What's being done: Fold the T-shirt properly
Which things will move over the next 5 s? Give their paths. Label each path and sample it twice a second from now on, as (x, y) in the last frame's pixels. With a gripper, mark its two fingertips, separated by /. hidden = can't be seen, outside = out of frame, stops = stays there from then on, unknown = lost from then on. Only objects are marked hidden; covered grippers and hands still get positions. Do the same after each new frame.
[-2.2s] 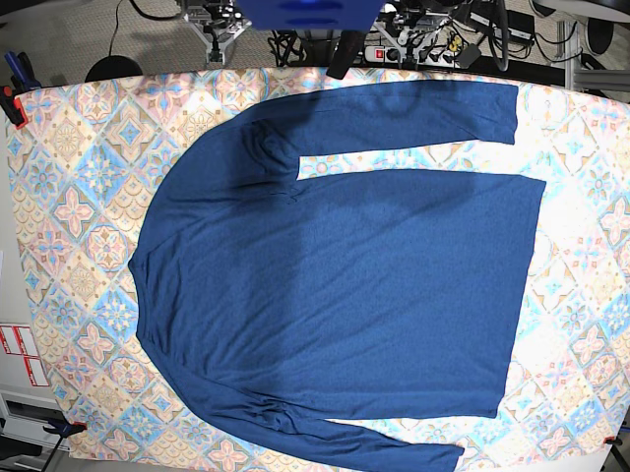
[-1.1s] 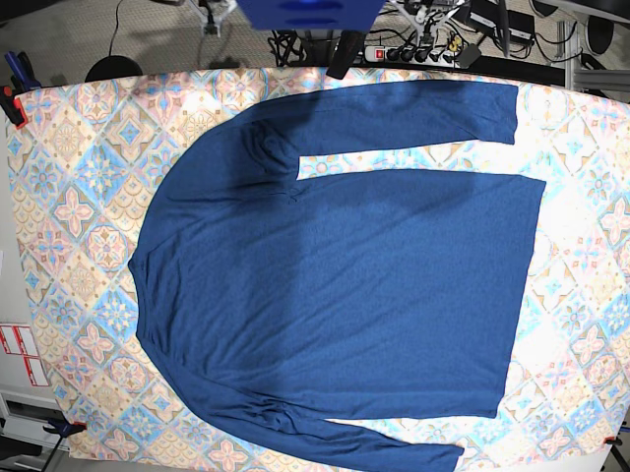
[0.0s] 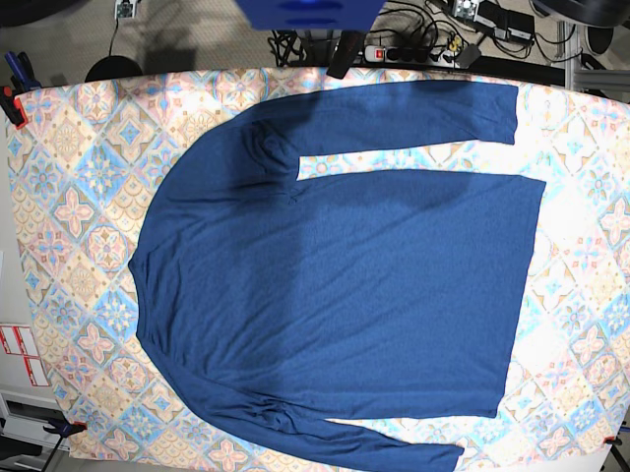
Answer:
robot's left gripper: (456, 3)/(455, 3) (455, 21)/(454, 21) (479, 53)/(478, 53) (505, 74)/(482, 78) (507, 71)/(490, 81) (507, 79)/(491, 90) (507, 88)/(491, 99) (491, 101)/(490, 101) (499, 100)/(499, 101) (498, 85)/(488, 92) (500, 81)/(474, 98)
robot's right gripper: outside (110, 6)/(110, 6) (99, 53)/(99, 53) (121, 85)/(121, 85) (123, 100)/(123, 100) (123, 104)/(122, 104) (123, 105)/(122, 105) (123, 104)/(123, 104) (181, 99)/(177, 99) (195, 104)/(183, 106) (195, 105)/(182, 107)

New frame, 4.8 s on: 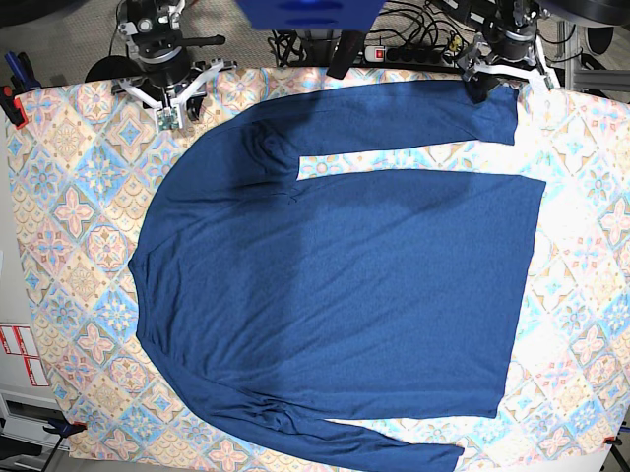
blue long-sleeved T-shirt: (331, 273) (331, 273) (331, 273) (331, 273) (331, 273) (331, 273) (331, 273) (331, 273) (331, 273) (334, 284) (338, 296)
robot's left gripper: (500, 77)/(473, 96) (499, 86)/(485, 96) (509, 91)/(499, 100) (497, 97)/(494, 100) (487, 97)/(486, 98) (490, 97)/(489, 98) (490, 97)/(489, 98) (490, 97)/(489, 98) (507, 98)/(506, 98) (522, 114)/(521, 114) (555, 147)/(554, 148)
robot's right gripper: (195, 105)/(182, 107) (195, 105)/(182, 107) (195, 109)/(182, 111) (195, 108)/(183, 110) (221, 113)/(202, 114) (200, 169)/(184, 162) (205, 134)/(191, 126) (236, 148)/(221, 139) (217, 136)/(217, 136) (192, 167)/(192, 167) (223, 212)/(222, 211)

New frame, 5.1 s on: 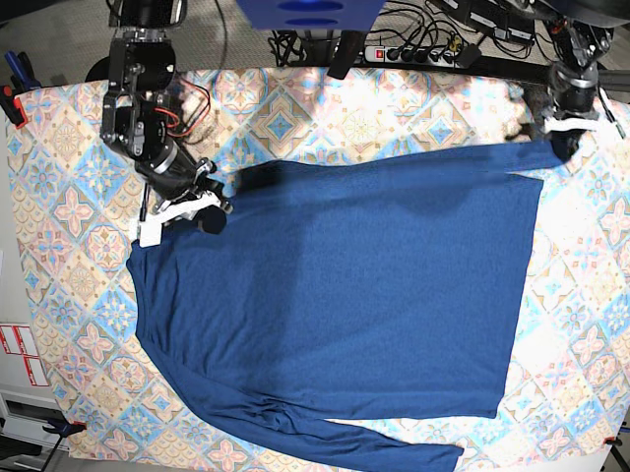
robot's left gripper: (559, 153)/(558, 153) (573, 204)/(572, 205) (567, 214)/(566, 215) (558, 188)/(548, 201) (546, 164)/(536, 182) (540, 180)/(530, 198) (535, 185)/(526, 203) (526, 193)/(519, 209) (521, 193)/(520, 195) stops
robot's right gripper: (225, 216)/(225, 215) (225, 232)/(225, 231) (226, 231)/(226, 231) (237, 211)/(226, 205) (215, 199)/(205, 192) (212, 200)/(201, 193) (212, 200)/(202, 193) (212, 199)/(202, 192) (206, 214)/(191, 202) (211, 216)/(201, 200) (210, 222)/(207, 215)

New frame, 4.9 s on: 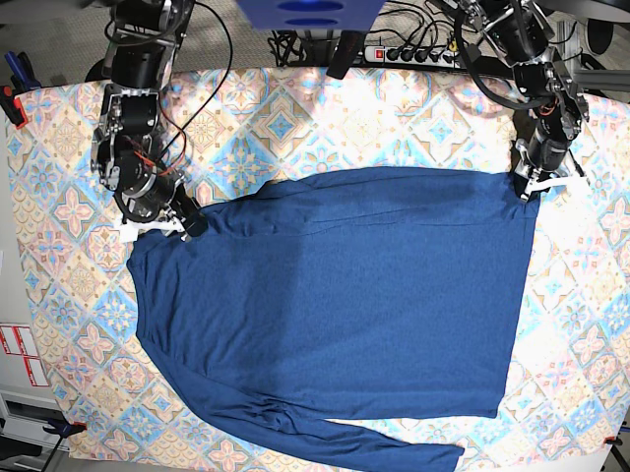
blue long-sleeved T-shirt: (338, 303) (331, 301) (317, 274) (313, 285) (312, 302) (313, 309) (315, 315) (313, 311) stops
robot's left gripper: (521, 192)/(520, 194) (521, 188)/(520, 190) (517, 163)/(516, 165) (522, 207)/(521, 209) (528, 253)/(527, 254) (520, 257)/(519, 258) (524, 272)/(523, 273) (511, 250)/(510, 252) (511, 234)/(503, 253) (503, 219)/(491, 239) (489, 223)/(478, 243)
robot's right gripper: (212, 224)/(205, 211) (182, 205)/(181, 203) (164, 165)/(164, 163) (164, 193)/(164, 192) (162, 210)/(162, 208) (156, 230)/(156, 228) (162, 245)/(162, 244) (160, 242)/(160, 238) (155, 227)/(154, 210) stops

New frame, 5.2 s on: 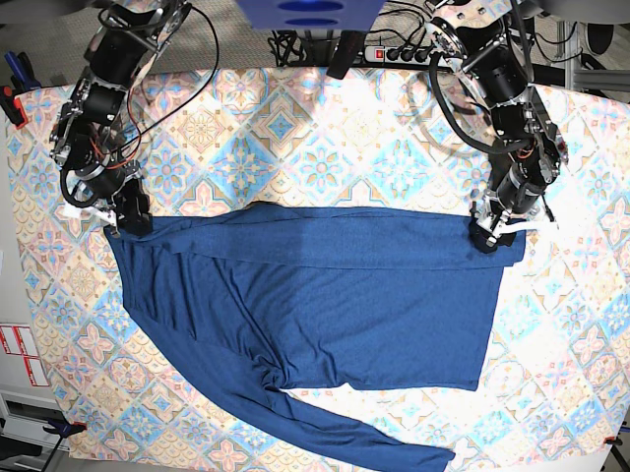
blue long-sleeved T-shirt: (313, 310) (313, 310) (313, 310) (313, 310) (313, 310) (313, 310) (313, 310) (313, 310) (304, 298) (302, 282) (302, 262)
robot's left gripper: (490, 225)/(479, 246) (485, 217)/(475, 238) (488, 225)/(478, 246) (486, 234)/(481, 244) (484, 239)/(483, 240) (484, 239)/(484, 240) (484, 237)/(483, 238) (484, 237)/(484, 238) (490, 236)/(489, 237) (497, 218)/(496, 220) (494, 176)/(493, 177)
robot's right gripper: (154, 229)/(153, 212) (154, 228)/(153, 211) (155, 235)/(155, 218) (160, 240)/(159, 223) (161, 237)/(160, 219) (145, 225)/(143, 207) (156, 233)/(155, 215) (154, 220)/(154, 218) (138, 202)/(138, 201) (131, 190)/(131, 189) (135, 149)/(135, 148)

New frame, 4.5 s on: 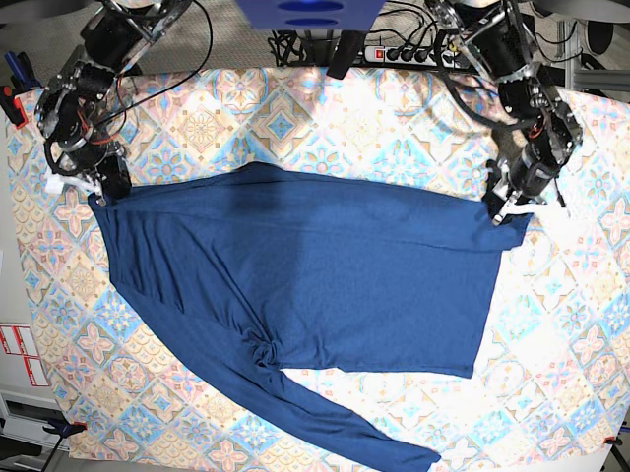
blue long-sleeved T-shirt: (302, 282) (302, 262) (302, 242) (302, 238) stops
robot's left gripper: (497, 218)/(496, 220) (494, 176)/(493, 177) (503, 155)/(503, 156) (504, 156)/(503, 157) (499, 142)/(491, 151) (512, 121)/(497, 139) (535, 143)/(524, 161) (574, 227)/(558, 245) (551, 288)/(535, 308) (517, 295)/(500, 314) (511, 292)/(494, 310)
robot's right gripper: (131, 190)/(131, 189) (135, 149)/(135, 148) (131, 133)/(131, 132) (132, 132)/(132, 131) (123, 125)/(124, 117) (113, 121)/(114, 113) (102, 128)/(102, 120) (105, 195)/(103, 188) (143, 236)/(136, 231) (148, 243)/(140, 238) (148, 241)/(140, 236)

